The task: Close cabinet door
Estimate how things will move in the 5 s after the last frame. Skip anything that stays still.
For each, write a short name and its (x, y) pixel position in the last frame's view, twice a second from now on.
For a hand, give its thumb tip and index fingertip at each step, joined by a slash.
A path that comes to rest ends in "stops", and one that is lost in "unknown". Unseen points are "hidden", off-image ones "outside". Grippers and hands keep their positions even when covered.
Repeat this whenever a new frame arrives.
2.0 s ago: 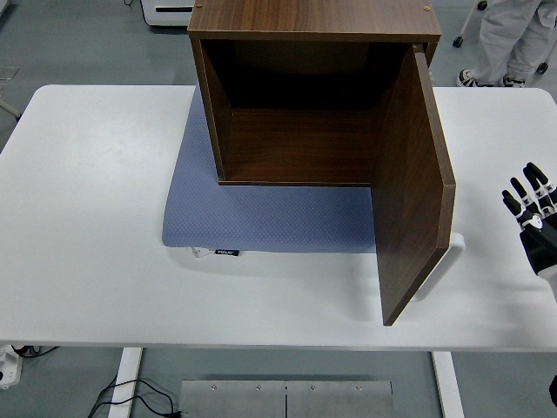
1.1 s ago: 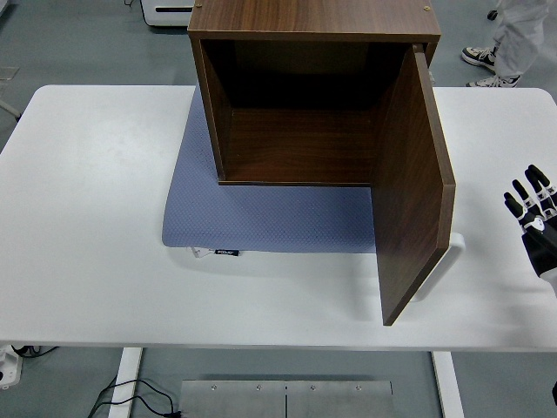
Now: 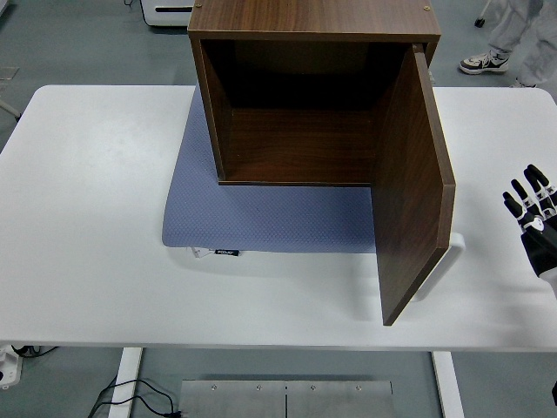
wooden cabinet door with white handle: (410, 186) (410, 186) (410, 186) (410, 186) (410, 186) (410, 186) (410, 186) (410, 186) (398, 186) (366, 179) (346, 170)
black and white robot hand: (505, 200)/(530, 165) (507, 199)/(532, 163) (522, 194)/(547, 157) outside (547, 270)/(541, 213) (527, 290)/(512, 224) (489, 310)/(472, 236) (452, 323)/(452, 251) (411, 323)/(414, 248) (367, 310)/(356, 225) (338, 290)/(337, 205)

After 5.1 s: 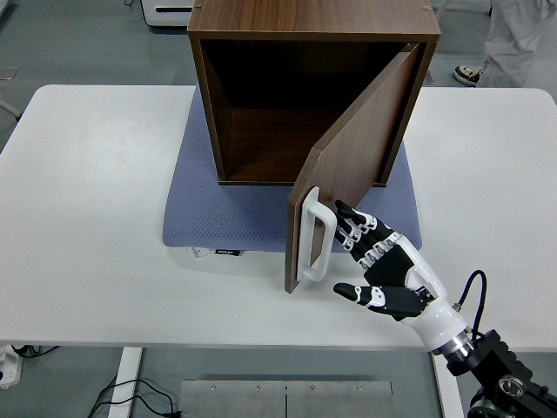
wooden cabinet door with white handle: (344, 169) (331, 160) (325, 155) (319, 148) (315, 141) (311, 134) (310, 125) (311, 113) (312, 111) stops
black and white robot hand: (334, 287)/(336, 203) (304, 286)/(311, 203) (292, 276)/(305, 199) (282, 261)/(298, 188) (272, 253)/(288, 181) (277, 233)/(289, 173) (282, 219)/(295, 165) (288, 197)/(302, 148) (302, 182)/(317, 142) (325, 173)/(334, 156) (305, 171)/(320, 139)

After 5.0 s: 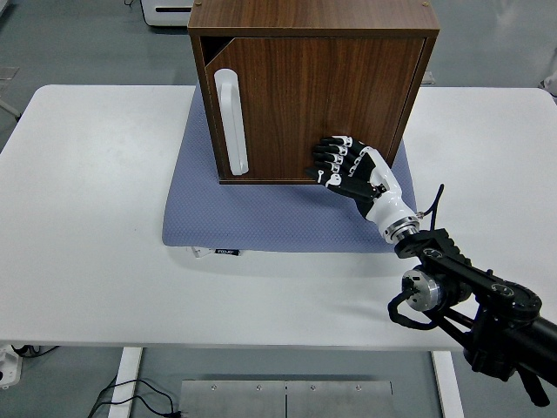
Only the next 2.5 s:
black and white robot hand: (305, 171)/(320, 139) (317, 193)/(334, 144) (366, 205)/(383, 152) (429, 193)/(451, 143) (465, 166)/(491, 121) (467, 162)/(492, 119)

